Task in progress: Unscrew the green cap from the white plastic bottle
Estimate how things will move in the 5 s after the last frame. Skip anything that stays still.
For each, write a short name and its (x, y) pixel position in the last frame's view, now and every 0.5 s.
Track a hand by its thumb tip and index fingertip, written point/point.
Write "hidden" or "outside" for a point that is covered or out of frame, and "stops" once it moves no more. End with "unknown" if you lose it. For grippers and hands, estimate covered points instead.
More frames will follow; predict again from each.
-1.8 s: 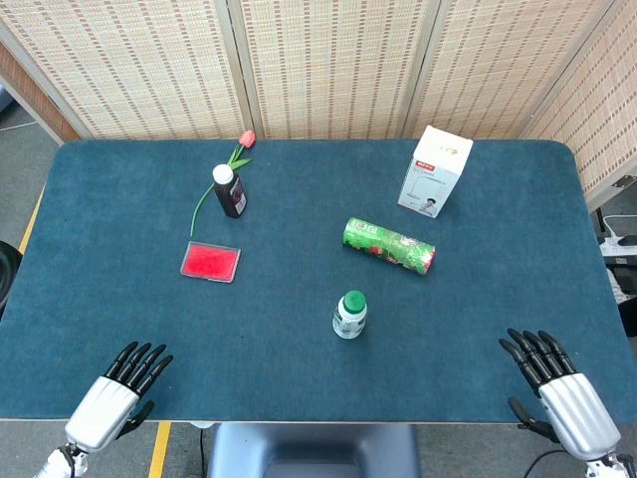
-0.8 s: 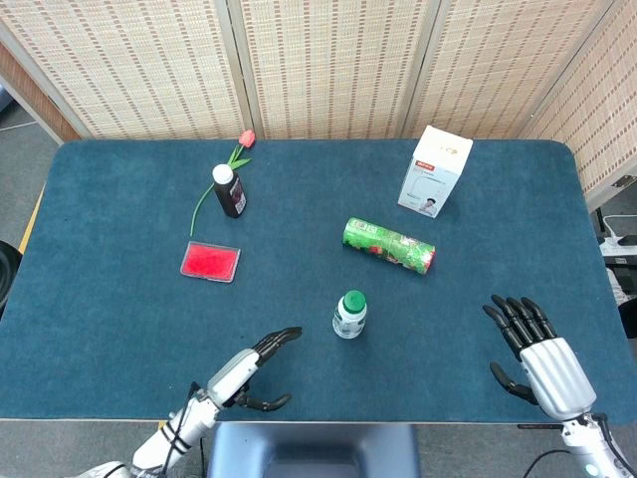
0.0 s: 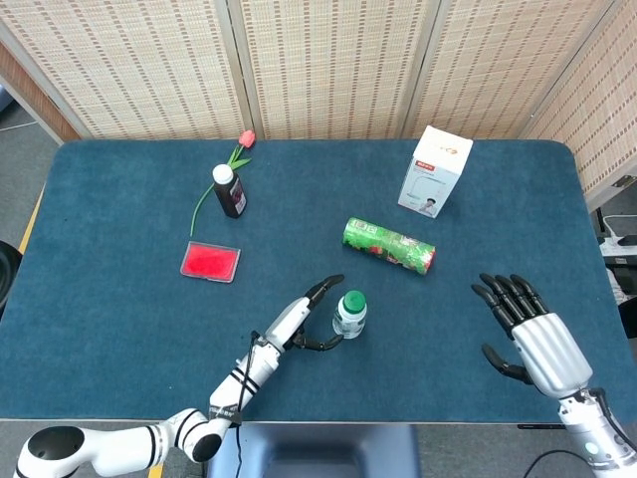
green bottle cap: (354, 301) (354, 301) (357, 307) (359, 316) (359, 314) (358, 310) (361, 312) (362, 313) (360, 315) (358, 314) (359, 310)
left robot hand: (342, 337)/(343, 277) (356, 333)/(357, 277) (362, 333)/(365, 282) (365, 337)/(363, 298) stops
right robot hand: (484, 346)/(472, 286) (475, 336)/(461, 276) (468, 331)/(451, 272) (442, 330)/(416, 274) (409, 330)/(378, 287) (394, 326)/(368, 294) (389, 325)/(367, 295) (384, 324)/(364, 296) (374, 330)/(349, 300) (370, 331)/(341, 299) (376, 327)/(346, 292)

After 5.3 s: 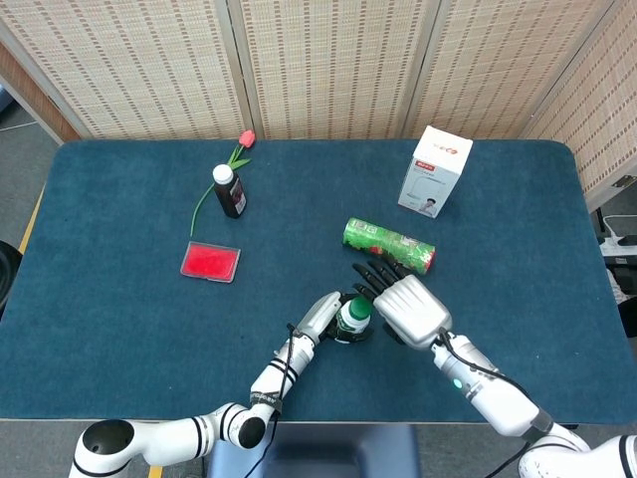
green bottle cap: (360, 307) (358, 309) (356, 308) (357, 309) (357, 311) (357, 312) (359, 311) (375, 301) (407, 283) stops
left robot hand: (370, 332)/(362, 298) (370, 333)/(362, 299) (367, 332)/(360, 298) (367, 333)/(360, 299) (367, 334)/(360, 300) (367, 335)/(360, 301) (368, 336)/(360, 301) (366, 332)/(357, 300) (361, 325)/(348, 296) (356, 334)/(357, 288) (356, 335)/(359, 280)
right robot hand: (383, 325)/(353, 286) (381, 331)/(350, 295) (375, 332)/(343, 294) (369, 324)/(340, 290) (368, 322)/(345, 289) (366, 322)/(345, 291) (362, 316)/(346, 291) (372, 307)/(358, 281) (410, 304)/(383, 255) (427, 307)/(398, 253) (431, 308)/(401, 254)

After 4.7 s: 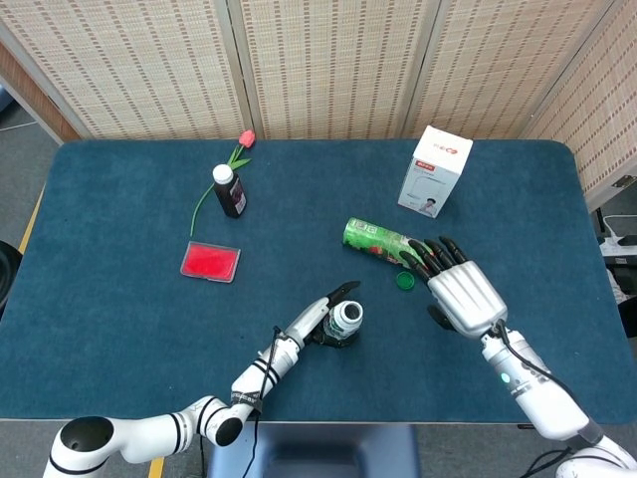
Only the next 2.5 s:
white plastic bottle: (342, 321) (340, 319) (338, 317) (322, 310) (295, 311) (262, 344)
left robot hand: (354, 338)/(359, 283) (356, 334)/(359, 279) (348, 332)/(351, 275) (306, 333)/(312, 272) (267, 335)/(274, 272) (228, 345)/(239, 287)
right robot hand: (429, 308)/(400, 253) (432, 309)/(402, 254) (434, 307)/(406, 252) (457, 317)/(434, 259) (478, 332)/(458, 274) (498, 347)/(487, 290)

